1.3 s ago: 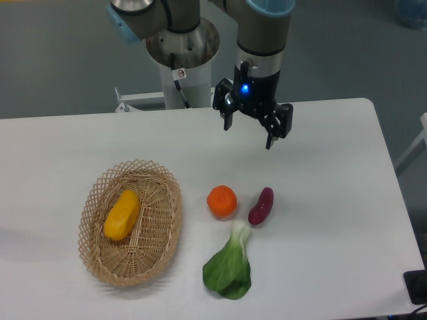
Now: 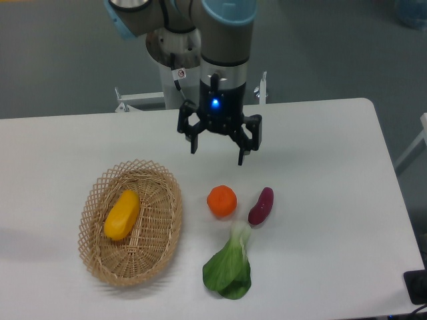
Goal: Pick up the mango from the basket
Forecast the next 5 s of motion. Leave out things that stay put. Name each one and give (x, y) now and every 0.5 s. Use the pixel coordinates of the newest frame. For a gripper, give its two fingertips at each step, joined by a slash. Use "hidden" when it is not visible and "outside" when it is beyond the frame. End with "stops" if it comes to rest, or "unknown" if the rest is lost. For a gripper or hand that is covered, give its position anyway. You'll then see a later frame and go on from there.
yellow mango: (122, 215) (122, 215) (122, 215) (122, 215) (122, 215) (122, 215) (122, 215) (122, 215) (123, 216) (136, 217) (189, 208)
gripper: (238, 163)/(195, 153) (206, 171)/(162, 161) (187, 179)/(143, 169) (153, 199)/(110, 188) (142, 215)/(104, 204) (141, 219)/(106, 208) (136, 220)/(102, 209) (135, 222)/(105, 212) (133, 221)/(114, 215) (141, 220)/(123, 215) (202, 213)/(182, 208)

